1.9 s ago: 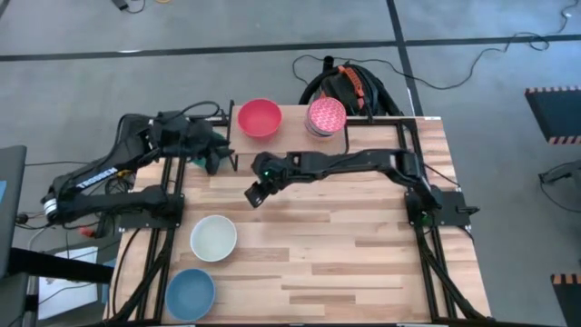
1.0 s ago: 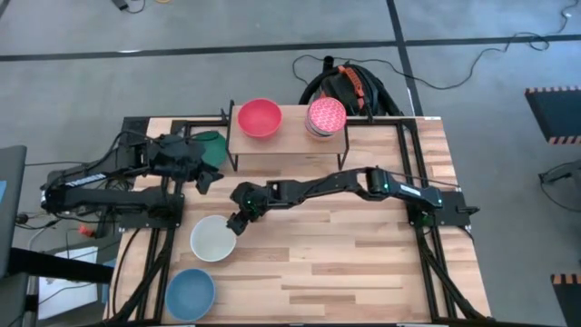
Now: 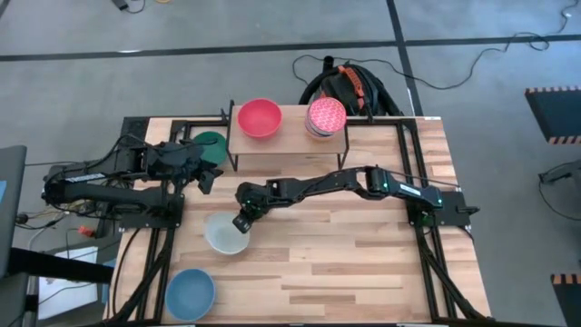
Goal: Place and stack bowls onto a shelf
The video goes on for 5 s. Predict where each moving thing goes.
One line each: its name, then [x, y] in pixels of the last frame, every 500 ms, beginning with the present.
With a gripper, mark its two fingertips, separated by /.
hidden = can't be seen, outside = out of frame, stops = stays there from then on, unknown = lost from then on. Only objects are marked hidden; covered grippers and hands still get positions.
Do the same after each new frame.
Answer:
white bowl: [227, 233] [247, 221] [258, 211] [260, 208] [255, 211] [252, 189] [256, 138] [258, 112] [259, 116] stops
robot's left gripper: [218, 166]/[224, 171] [220, 166]/[225, 173] [235, 181]/[239, 189] [246, 187]/[249, 195] [245, 194]/[247, 198] [246, 181]/[246, 181] [238, 110]/[238, 110] [245, 96]/[245, 96] [249, 102]/[250, 103] [247, 92]/[252, 95] [257, 90]/[262, 92]
robot's right gripper: [239, 219]/[240, 218] [255, 204]/[255, 204] [266, 196]/[267, 195] [268, 191]/[275, 182] [269, 180]/[274, 172] [273, 163]/[278, 157] [273, 150]/[278, 145] [276, 139]/[282, 135] [283, 121]/[290, 117] [294, 102]/[301, 96] [299, 102]/[306, 96]

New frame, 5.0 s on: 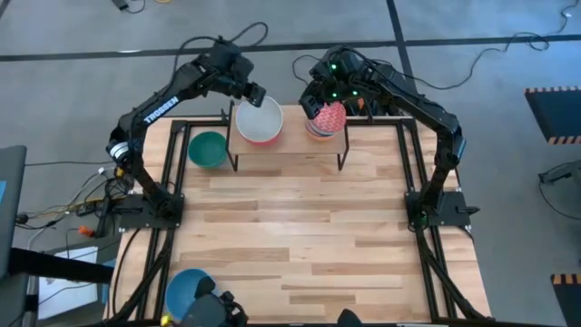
robot's left gripper: [257, 90]/[262, 92] [258, 92]/[262, 94] [250, 98]/[254, 102] [231, 118]/[234, 123] [220, 133]/[223, 137] [225, 149]/[227, 153] [227, 149]/[229, 154] [228, 167]/[230, 171] [229, 184]/[230, 188] [212, 212]/[211, 218] [198, 231]/[198, 237]
robot's right gripper: [299, 102]/[306, 96] [296, 115]/[303, 108] [286, 125]/[293, 118] [261, 150]/[267, 141] [247, 160]/[252, 150] [239, 181]/[245, 172] [238, 184]/[244, 174] [228, 205]/[233, 195] [207, 226]/[213, 216] [209, 254]/[213, 243] [219, 255]/[221, 243]

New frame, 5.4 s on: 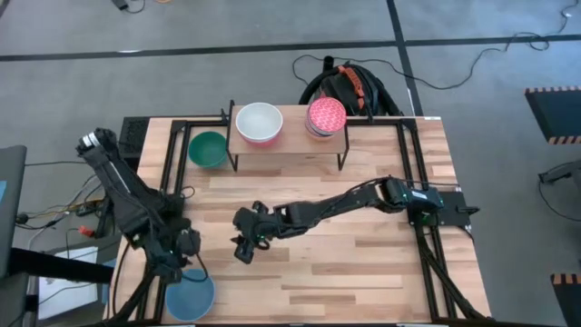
blue bowl: [190, 294] [203, 280] [217, 266] [229, 254] [240, 245] [253, 208] [260, 146] [261, 117] stops
robot's left gripper: [193, 257]/[192, 264] [194, 264]/[194, 270] [212, 251]/[212, 251] [230, 230]/[230, 230] [238, 222]/[238, 223] [237, 198]/[239, 204] [222, 154]/[229, 163] [216, 147]/[223, 154] [230, 136]/[236, 143] [233, 133]/[238, 140] [233, 132]/[238, 139]
robot's right gripper: [231, 243]/[236, 232] [238, 241]/[243, 230] [243, 248]/[248, 239] [239, 234]/[247, 224] [251, 228]/[255, 223] [261, 206]/[261, 206] [269, 124]/[269, 124] [270, 92]/[271, 92] [270, 97]/[271, 97] [268, 99]/[272, 95] [263, 92]/[269, 87]

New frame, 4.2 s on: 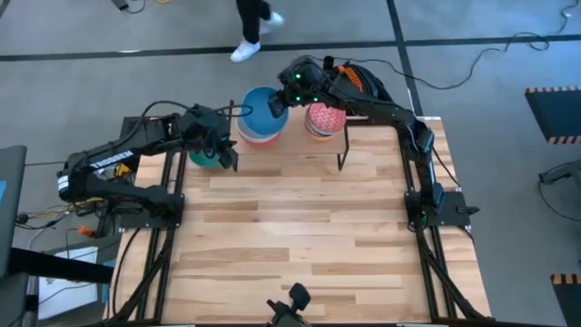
white bowl: [259, 123] [259, 123] [259, 123] [259, 123] [261, 123] [261, 123] [261, 123] [270, 119] stops
green bowl: [208, 150] [208, 150] [208, 150] [208, 150] [208, 150] [208, 150] [208, 150] [208, 150] [208, 150] [195, 157] [188, 146]
plain pink bowl: [260, 126] [260, 126] [260, 126] [260, 126] [261, 127] [261, 127] [261, 127] [270, 124] stops
robot's left gripper: [231, 135]/[237, 142] [234, 132]/[239, 139] [231, 128]/[236, 135] [228, 119]/[233, 126] [227, 135]/[233, 140] [223, 153]/[227, 158] [209, 156]/[215, 161] [210, 160]/[217, 167] [211, 165]/[215, 171] [211, 169]/[211, 169] [204, 159]/[204, 159]
robot's right gripper: [270, 98]/[271, 97] [264, 96]/[271, 91] [265, 91]/[268, 89] [272, 99]/[273, 98] [270, 93]/[272, 91] [280, 86]/[284, 83] [281, 91]/[284, 87] [283, 95]/[286, 92] [284, 99]/[288, 95] [279, 103]/[282, 100] [286, 108]/[288, 104]

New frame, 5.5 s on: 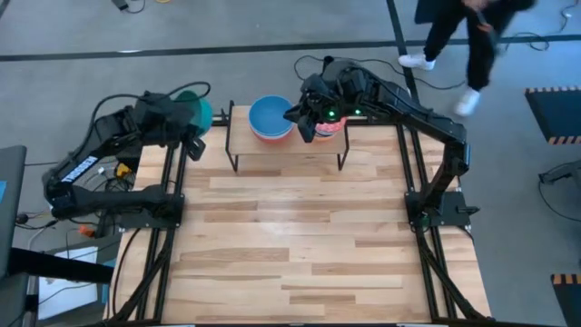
green bowl: [190, 114] [230, 108] [263, 106] [268, 114] stops
robot's left gripper: [204, 130]/[204, 130] [230, 113]/[230, 113] [263, 128]/[263, 128] [265, 132]/[265, 133] [258, 121]/[258, 130] [248, 121]/[250, 131] [229, 126]/[232, 135] [224, 125]/[227, 134] [227, 129]/[230, 138] [226, 137]/[227, 143] [228, 148]/[228, 148]
robot's right gripper: [284, 118]/[286, 114] [284, 118]/[286, 115] [305, 113]/[308, 109] [309, 116]/[313, 112] [301, 110]/[304, 107] [271, 123]/[274, 119] [259, 129]/[262, 125] [265, 125]/[268, 121] [281, 104]/[284, 100] [305, 136]/[305, 136] [345, 154]/[345, 154]

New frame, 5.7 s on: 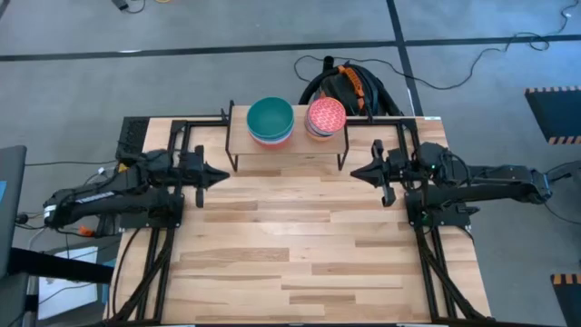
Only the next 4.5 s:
robot's left gripper: [229, 175]/[229, 175] [219, 173]/[219, 173] [222, 175]/[222, 175] [225, 180]/[225, 180] [228, 182]/[228, 182] [229, 189]/[229, 189] stops
robot's right gripper: [351, 174]/[351, 174] [352, 175]/[352, 175] [355, 180]/[355, 180] [367, 187]/[367, 187] [363, 194]/[363, 194] [364, 195]/[363, 194] [362, 197]/[361, 196] stops

